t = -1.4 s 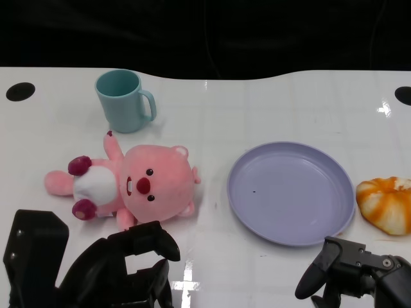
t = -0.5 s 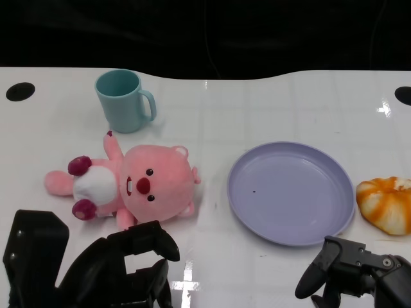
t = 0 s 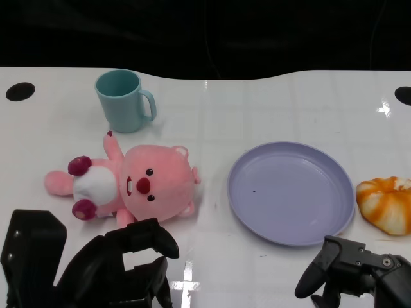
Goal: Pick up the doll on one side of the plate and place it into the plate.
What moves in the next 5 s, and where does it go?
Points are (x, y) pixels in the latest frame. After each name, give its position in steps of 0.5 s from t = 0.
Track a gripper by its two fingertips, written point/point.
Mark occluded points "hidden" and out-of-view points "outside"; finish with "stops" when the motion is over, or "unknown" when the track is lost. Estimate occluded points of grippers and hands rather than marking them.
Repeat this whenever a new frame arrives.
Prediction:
pink plush doll: (130, 184) (130, 184) (130, 184) (130, 184) (130, 184) (130, 184) (130, 183) (130, 178) (131, 175) (135, 179) (140, 177)
left gripper: (164, 257)/(177, 257) (163, 244)/(175, 217) (161, 230)/(174, 177) (155, 217)/(167, 141) (125, 209)/(145, 130) (109, 207)/(132, 136) (110, 205)/(128, 144) (114, 197)/(128, 149) (116, 192)/(125, 153) (118, 198)/(130, 155) (123, 195)/(132, 149)

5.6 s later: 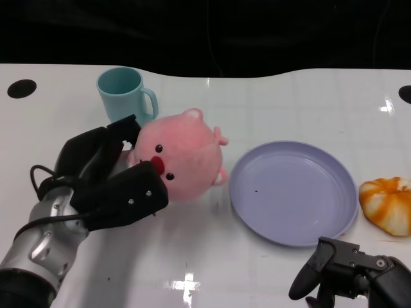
pink plush doll: (150, 167) (212, 150) (259, 150) (283, 161) (287, 168) (285, 175) stops
left gripper: (134, 183)/(139, 135) (196, 168)/(202, 117) (242, 167)/(248, 120) (261, 175)/(270, 129) (272, 180)/(286, 119) (281, 185)/(299, 106) (279, 189)/(294, 108) (260, 201)/(277, 125) (229, 224)/(247, 167) (186, 221)/(209, 218) (170, 255)/(181, 254)
right gripper: (306, 297)/(291, 298) (306, 299)/(292, 299) (299, 306)/(283, 305) (294, 307)/(278, 307) (294, 307)/(278, 307) (296, 307)/(280, 307) (300, 307)/(284, 306) (301, 306)/(286, 306) (301, 304)/(286, 305) (301, 305)/(286, 305) (305, 303)/(290, 304)

